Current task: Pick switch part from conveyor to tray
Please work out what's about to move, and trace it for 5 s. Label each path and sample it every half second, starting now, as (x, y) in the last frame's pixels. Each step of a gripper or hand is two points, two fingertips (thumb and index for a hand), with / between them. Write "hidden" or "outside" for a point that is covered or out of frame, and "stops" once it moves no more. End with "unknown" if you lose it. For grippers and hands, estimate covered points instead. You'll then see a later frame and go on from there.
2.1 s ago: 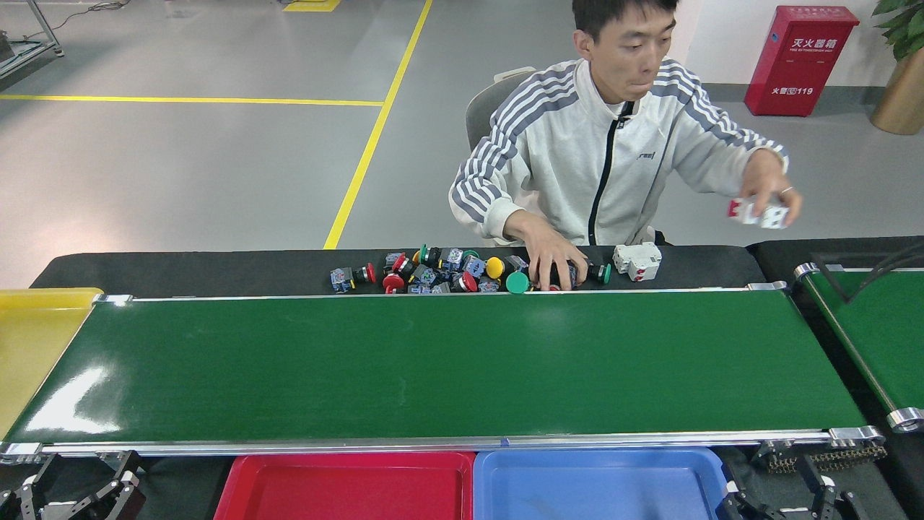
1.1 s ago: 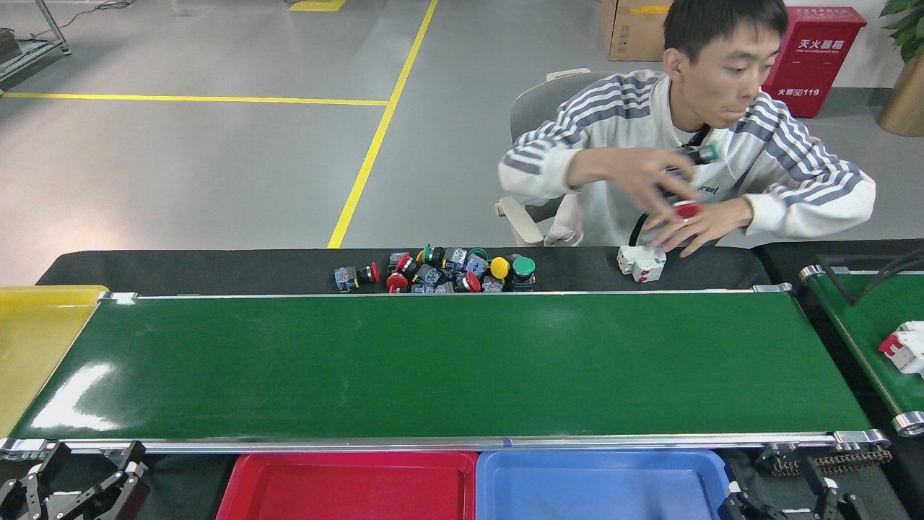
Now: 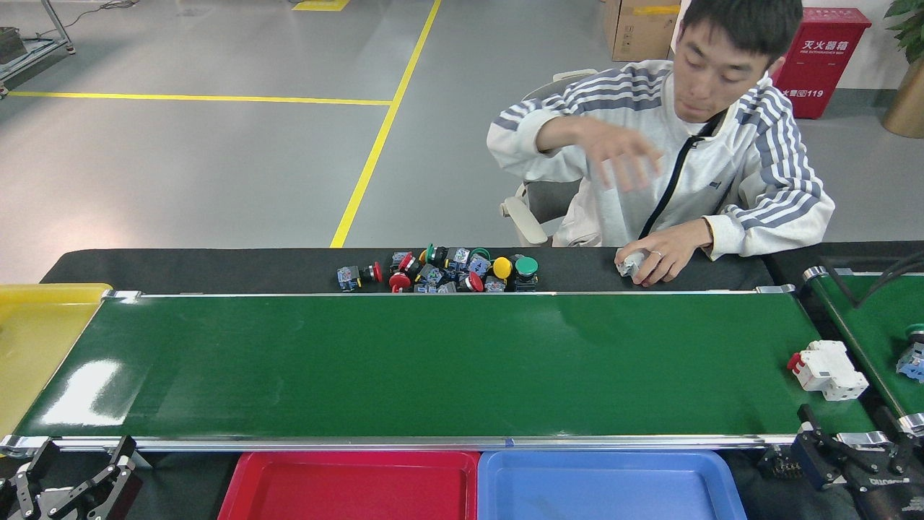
white circuit breaker: (827, 370) (799, 373) (769, 373) (727, 372) (669, 391) (625, 442) (616, 499) (614, 513) stops
green push-button switch: (915, 354) (846, 361) (803, 357) (764, 345) (735, 345) (706, 345) (678, 345) (647, 345) (618, 345) (583, 346) (524, 354)
red push-button switch: hidden (915, 374) (847, 384) (804, 381) (776, 376) (747, 376) (718, 377) (686, 377) (653, 375) (610, 363) (558, 366)
green push-button switch: hidden (916, 338) (879, 342) (831, 344) (815, 355) (787, 356) (759, 357) (728, 357) (698, 355) (669, 355) (636, 355)
yellow push-button switch: (500, 269) (535, 267) (607, 208) (906, 267) (896, 316) (856, 320) (811, 330) (775, 331) (746, 331) (720, 331) (688, 331)
green push-button switch: (524, 273) (556, 278) (619, 194) (915, 251) hidden (908, 302) (891, 309) (869, 323) (817, 348) (785, 364) (752, 364)
red push-button switch: (401, 279) (404, 279) (404, 279) (404, 279) (404, 279) (410, 276) (424, 270) (536, 220) hidden (905, 351) (822, 384)
yellow push-button switch: (430, 274) (433, 274) (433, 274) (433, 274) (433, 274) (438, 267) (450, 248) (546, 179) hidden hidden (918, 348)
green push-button switch: (448, 257) (452, 257) (452, 257) (452, 257) (452, 258) (453, 260) (457, 260) (554, 194) hidden (908, 307) (896, 320)
red push-button switch: (407, 264) (410, 264) (410, 264) (410, 264) (410, 264) (416, 263) (433, 261) (537, 201) hidden hidden hidden
green push-button switch: (479, 263) (488, 267) (488, 267) (488, 267) (488, 267) (501, 263) (535, 253) (761, 189) hidden hidden hidden
green push-button switch: (495, 283) (507, 276) (507, 276) (507, 276) (507, 276) (518, 271) (547, 259) (780, 192) hidden hidden hidden
hand on the left: (657, 156)/(644, 185) (568, 273)/(555, 284) (635, 199)/(633, 220) (881, 216)/(898, 235) (697, 207)/(697, 225) (470, 249)/(434, 267) (459, 253)/(451, 273) (622, 215)/(607, 242) (923, 289)/(920, 319) outside outside
hand on the right: (618, 257)/(634, 277) (614, 249)/(628, 270) (593, 258)/(587, 279) (594, 259)/(587, 277) (577, 250)/(577, 269) (539, 238)/(554, 259) (526, 245)/(542, 264) (748, 185)/(756, 199) outside outside (726, 231)/(719, 246)
robot's left gripper: (61, 447)/(132, 443) (65, 443)/(135, 440) (69, 443)/(139, 440) (75, 441)/(144, 438) (87, 441)/(155, 439) (89, 438)/(157, 437) (96, 439)/(163, 438) (97, 441)/(164, 441) (98, 441)/(164, 441) (115, 440)/(180, 442) (117, 434)/(181, 436)
robot's right gripper: (884, 410)/(812, 408) (840, 400)/(774, 400) (814, 385)/(752, 386) (736, 362)/(726, 364) (665, 378)/(657, 383) (639, 446)/(599, 494) (736, 421)/(674, 428) (748, 407)/(683, 405) (673, 378)/(615, 384) (615, 352)/(565, 359) (564, 353)/(557, 355)

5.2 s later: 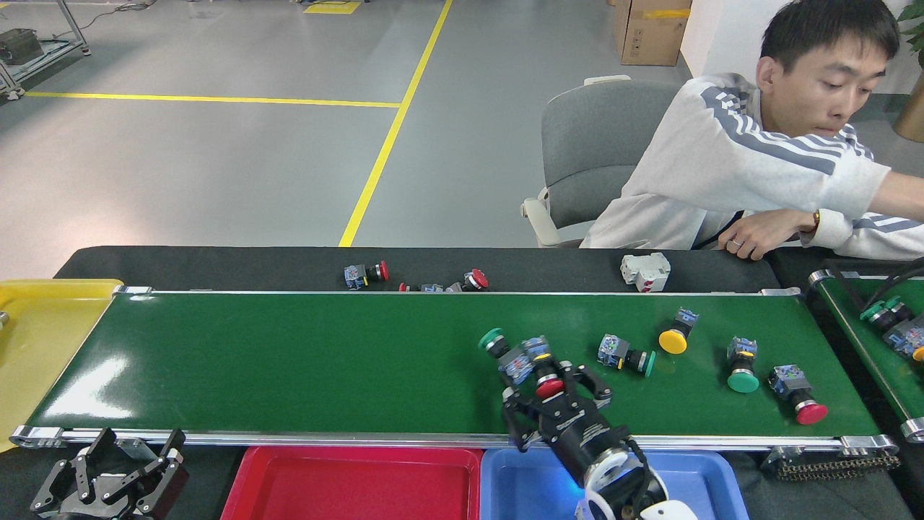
white circuit breaker: (644, 270) (644, 270) (644, 270) (644, 270) (644, 270) (644, 270) (644, 270) (644, 270) (644, 270) (644, 270) (664, 268)
red push-button switch: (543, 367) (452, 453) (401, 506) (401, 506) (401, 506) (401, 506) (401, 506) (401, 506) (403, 502) (417, 497) (426, 495)
green push-button switch: (627, 355) (599, 356) (569, 356) (539, 355) (510, 353) (483, 352) (457, 352) (436, 355) (403, 421) (327, 499) (286, 517)
yellow push-button switch: (679, 331) (652, 331) (622, 330) (593, 329) (566, 329) (538, 328) (508, 327) (481, 326) (455, 327) (427, 328) (399, 328)
green push-button switch: (742, 364) (715, 365) (684, 365) (652, 363) (624, 362) (594, 360) (558, 364) (497, 415) hidden hidden hidden
red push-button switch: (797, 394) (769, 395) (736, 395) (704, 393) (674, 392) (645, 390) (617, 387) (588, 386) (559, 386) (530, 388) (498, 389)
yellow push-button switch: (918, 348) (866, 383) (808, 407) (766, 409) (735, 408) (703, 407) (668, 406) (636, 406) (606, 407) (575, 408) (542, 409)
green push-button switch: (892, 324) (851, 344) (806, 357) (768, 358) (740, 358) (710, 356) (678, 355) (649, 355) (622, 356) (594, 357) (564, 357)
red push-button switch: hidden hidden (876, 362) (817, 362) (785, 360) (754, 359) (722, 358) (693, 358) (667, 359) (639, 360) (608, 360)
green push-button switch: hidden hidden (895, 308) (875, 318) (843, 326) (801, 332) (769, 337) (741, 337) (716, 337) (689, 338) (660, 338)
green push-button switch: hidden hidden hidden (914, 348) (881, 350) (840, 360) (809, 367) (780, 367) (754, 368) (725, 370) (695, 369)
red push-button switch: (364, 274) (364, 274) (364, 274) (364, 274) (371, 277) (413, 277) (493, 253) (716, 265) (895, 333) (832, 368) (770, 379)
red push-button switch: (465, 283) (465, 283) (465, 283) (465, 283) (465, 283) (475, 283) (614, 261) (793, 230) hidden (824, 260) (780, 289)
red push-button switch: (420, 289) (420, 289) (420, 289) (420, 289) (420, 289) (442, 286) (506, 254) (715, 254) (906, 314) (917, 350) (878, 391)
red push-button switch: (452, 287) (452, 287) (452, 287) (452, 287) (452, 287) (467, 279) (616, 243) (798, 208) hidden (895, 308) (883, 315)
hand on the left: outside outside outside outside (488, 241)/(451, 249) (447, 273)/(418, 288) (510, 244)/(498, 264) (735, 245)/(729, 275) (897, 294)/(892, 328) (786, 252)/(778, 273) (703, 235)/(698, 251)
hand on the right: (726, 231)/(719, 246) (726, 234)/(719, 247) (725, 234)/(717, 247) (708, 234)/(709, 247) (597, 246)/(614, 264) (483, 254)/(499, 282) (602, 234)/(614, 260) (772, 211)/(784, 231) outside (804, 248)/(816, 263) (740, 241)/(752, 261)
robot's left gripper: (117, 434)/(182, 436) (122, 429)/(186, 432) (131, 425)/(195, 429) (291, 402)/(348, 429) (443, 345)/(493, 374) (441, 342)/(489, 367) (441, 346)/(488, 369) (456, 344)/(461, 346) (398, 428)/(413, 449) (338, 438)/(378, 489) (209, 412)/(271, 419)
robot's right gripper: (533, 361)/(526, 364) (444, 421)/(403, 482) (642, 407)/(579, 420) (722, 421)/(653, 415) (637, 382)/(574, 379) (609, 366)/(571, 364) (568, 358)/(554, 359) (507, 414)/(494, 423) (461, 470)/outside (585, 429)/(536, 471) (735, 446)/(668, 438)

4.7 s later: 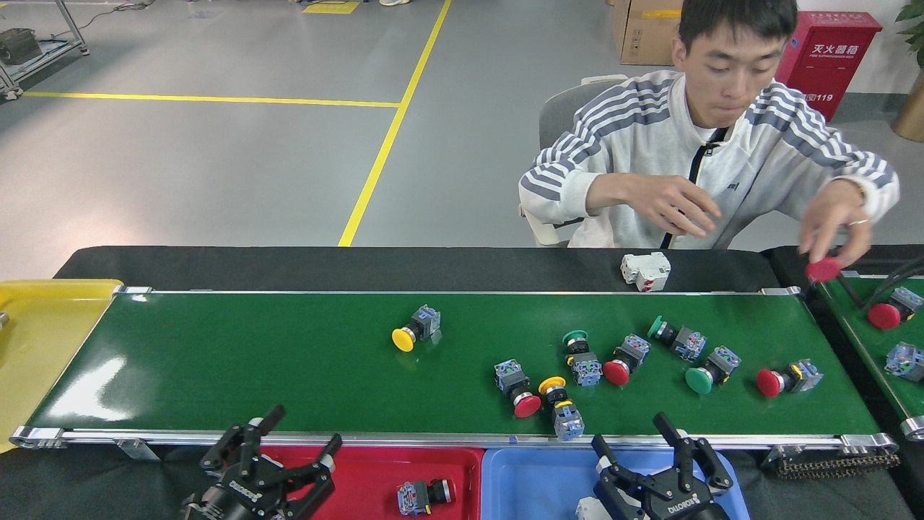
white circuit breaker: (644, 270) (677, 267) (847, 223) hidden (827, 381) (810, 383) (783, 386) (754, 388) (728, 390) (698, 390) (667, 390)
yellow push-button switch: (416, 328) (387, 328) (361, 327) (335, 326) (309, 325) (315, 329) (310, 411) (421, 503) (446, 517) stops
red push-button switch: (517, 389) (485, 389) (456, 387) (425, 387) (390, 386) (362, 386) (333, 387) (303, 387) (277, 386) (249, 384) (220, 383)
yellow push-button switch: (562, 409) (528, 409) (498, 408) (465, 406) (429, 405) (400, 404) (367, 407) (335, 407) (308, 406) (278, 403) (245, 402)
green push-button switch: (582, 357) (552, 357) (524, 356) (493, 355) (459, 354) (434, 355) (404, 356) (374, 357) (349, 355) (321, 354) (295, 354)
red push-button switch: (627, 360) (596, 360) (567, 359) (537, 358) (503, 357) (477, 357) (447, 358) (419, 360) (393, 358) (366, 357) (338, 355)
green push-button switch: (677, 338) (647, 338) (620, 338) (591, 336) (555, 334) (529, 334) (501, 336) (474, 337) (450, 335) (424, 335) (396, 334)
green push-button switch: (713, 370) (682, 369) (654, 368) (613, 370) (544, 381) (399, 482) hidden hidden hidden hidden hidden
red push-button switch: (788, 380) (757, 379) (729, 378) (697, 376) (662, 373) (634, 374) (604, 375) (575, 377) (548, 377) (519, 376) (490, 376)
red push-button switch: (824, 260) (750, 309) (714, 319) (685, 319) (651, 317) (627, 317) (599, 319) (573, 319) (549, 319) (523, 319) (497, 318)
red push-button switch: (912, 365) (854, 408) (817, 420) (783, 419) (745, 415) (715, 417) (694, 421) (654, 414) (623, 413) (597, 397) (550, 405)
red push-button switch: (895, 308) (875, 320) (837, 336) (804, 363) (767, 369) (740, 372) (712, 374) (683, 375) (658, 376) (630, 374) (598, 373)
hand on the left: (718, 212)/(712, 228) (693, 252)/(689, 267) (680, 258)/(677, 274) (675, 253)/(672, 267) (670, 251)/(667, 262) (657, 226)/(655, 237) (575, 228)/(575, 240) (530, 210)/(527, 223) (513, 188)/(507, 201) (506, 176)/(500, 190) (505, 173)/(498, 188)
hand on the right: (804, 248)/(816, 263) (696, 237)/(708, 261) (825, 203)/(854, 222) outside (827, 332)/(833, 368) (744, 236)/(746, 260) (680, 67)/(679, 68) (621, 18)/(620, 8) (583, 12)/(579, 2) (570, 14)/(566, 3) (565, 16)/(562, 4)
robot's left gripper: (276, 411)/(331, 435) (182, 415)/(245, 419) (263, 348)/(317, 370) (309, 321)/(355, 342) (301, 315)/(333, 323) (322, 323)/(326, 324) (313, 373)/(318, 378) (337, 502)/outside (156, 447)/(223, 444) (208, 432)/(272, 439) (197, 409)/(259, 411)
robot's right gripper: (664, 421)/(606, 436) (741, 427)/(672, 419) (670, 374)/(608, 369) (643, 361)/(624, 361) (571, 369)/(557, 374) (437, 455)/(393, 519) (661, 422)/(600, 438) (740, 451)/(674, 448) (661, 420)/(600, 427) (599, 388)/(581, 392) (547, 393)/(546, 393)

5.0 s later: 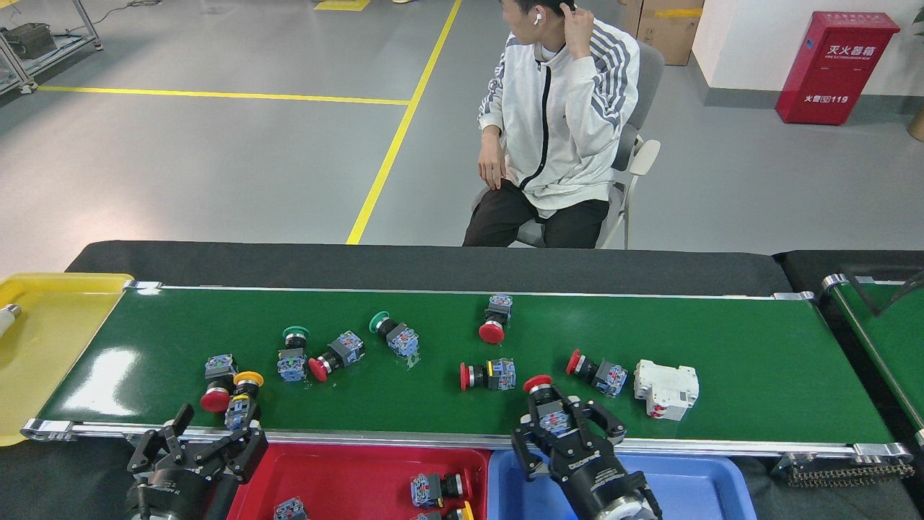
white circuit breaker: (666, 390) (633, 388) (601, 387) (570, 386) (540, 386) (508, 379) (474, 366) (489, 373) (658, 400) hidden hidden
red push-button switch: (218, 383) (185, 377) (196, 398) (282, 469) (350, 502) (375, 503) (374, 501) (372, 500) (373, 500) (376, 503) (379, 505)
yellow push-button switch: (243, 402) (208, 387) (237, 398) (363, 474) (425, 509) (433, 511) stops
green push-button switch: (293, 354) (263, 353) (240, 356) (229, 365) (211, 368) (185, 365) (156, 363) (132, 362) (160, 357) (254, 403) (310, 471)
red push-button switch: (336, 355) (308, 355) (283, 354) (269, 355) (248, 355) (222, 352) (194, 347) (167, 337) (177, 326) (253, 345) (209, 351)
green push-button switch: (394, 334) (365, 333) (336, 332) (309, 331) (283, 330) (257, 329) (229, 326) (203, 325) (203, 320) (267, 334) (242, 333)
red push-button switch: (488, 376) (456, 374) (424, 373) (394, 373) (366, 372) (338, 370) (307, 368) (273, 367) (253, 368) (290, 374) (263, 373)
red push-button switch: (495, 318) (467, 317) (439, 316) (411, 316) (386, 316) (361, 314) (332, 313) (301, 313) (278, 312) (276, 311) (252, 311)
red push-button switch: (547, 406) (395, 476) (349, 488) stops
red push-button switch: (596, 373) (565, 371) (533, 370) (503, 370) (475, 369) (446, 368) (411, 364) (373, 361) (343, 360) (319, 360) (293, 360)
hand on the left: (505, 173)/(498, 188) (505, 175)/(497, 189) (504, 176)/(495, 191) (506, 176)/(496, 192) (504, 168)/(497, 184) (482, 175)/(474, 189) (437, 186)/(425, 199) (386, 190)/(371, 205) (343, 201)/(327, 221) (326, 210)/(310, 227) (325, 211)/(308, 229)
hand on the right: (564, 16)/(562, 4) (563, 18)/(560, 7) (562, 19)/(559, 8) (563, 19)/(560, 8) (544, 105)/(546, 104) (502, 194)/(504, 201) (431, 222)/(429, 228) (368, 240)/(362, 243) outside outside outside
robot's left gripper: (194, 409)/(256, 409) (169, 381)/(230, 375) (194, 372)/(202, 371) (308, 445)/(350, 490) (288, 439)/(338, 475) (152, 423)/(218, 425) (128, 381)/(190, 379) (118, 367)/(176, 355) (163, 353)/(165, 353) (267, 392)/(277, 398) (307, 445)/(347, 492)
robot's right gripper: (539, 395)/(538, 395) (438, 446)/(387, 503) (714, 469)/(644, 470) (745, 445)/(676, 444) (636, 370)/(589, 401) (559, 363)/(522, 400) (449, 346)/(440, 356) (435, 345)/(434, 346) (686, 380)/(650, 419) (761, 405)/(717, 423) (824, 447)/(757, 440)

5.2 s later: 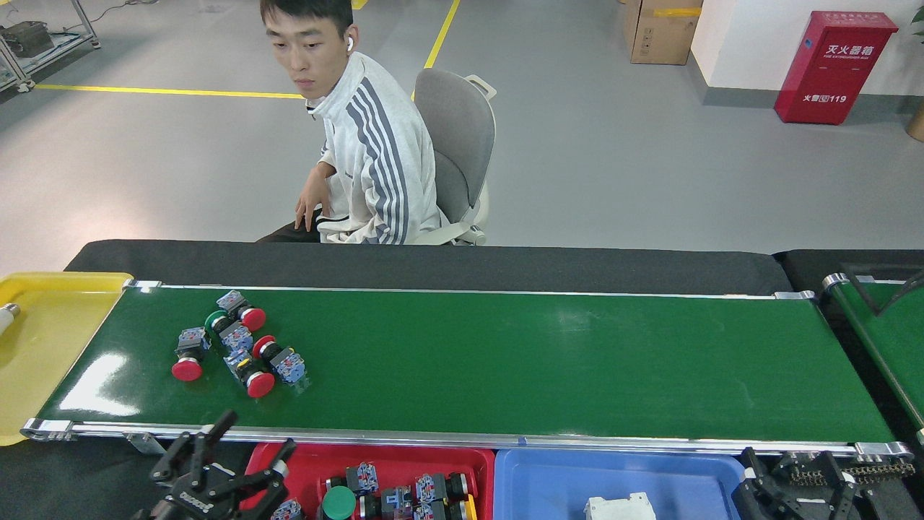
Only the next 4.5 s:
green push-button switch: (336, 503) (316, 508) stops
red push-button switch: (189, 354) (156, 354) (129, 353) (104, 351) (69, 354) (35, 367) (22, 373) (22, 373) (12, 377) (4, 381)
green push-button switch: (230, 332) (197, 331) (170, 331) (144, 331) (115, 330) hidden (58, 344) (56, 345) (53, 347) hidden
red push-button switch: (250, 373) (215, 373) (186, 372) (165, 365) (153, 346) (252, 367) (330, 443) (351, 484) stops
red push-button switch: (241, 311) (210, 309) (184, 309) (160, 309) (133, 309) (97, 320) (73, 312) (72, 316) (67, 331) hidden
red push-button switch: (280, 360) (245, 359) (217, 358) (193, 353) (180, 343) (272, 380) (373, 441) (409, 470) stops
hand on the left: (325, 212)/(308, 230) (324, 212)/(306, 230) (323, 212)/(306, 230) (323, 212)/(306, 230) (322, 213)/(304, 231) (311, 208)/(294, 225) (190, 228)/(157, 245) (100, 284)/(63, 302) (85, 319)/(42, 345) (47, 357)/(15, 367)
robot's left gripper: (234, 417)/(289, 443) (169, 415)/(233, 423) (169, 396)/(230, 397) (156, 377)/(216, 373) (152, 349)/(193, 340) (238, 335)/(253, 336) (361, 443)/(401, 495) (221, 406)/(276, 427) (138, 429)/(200, 438) (104, 444)/(169, 448)
robot's right gripper: (823, 457)/(753, 453) (811, 462)/(740, 462) (797, 461)/(728, 463) (786, 460)/(718, 463) (783, 461)/(715, 464) (776, 462)/(709, 466) (777, 462)/(710, 465) (790, 455)/(722, 453) (802, 461)/(729, 456) (800, 460)/(727, 456)

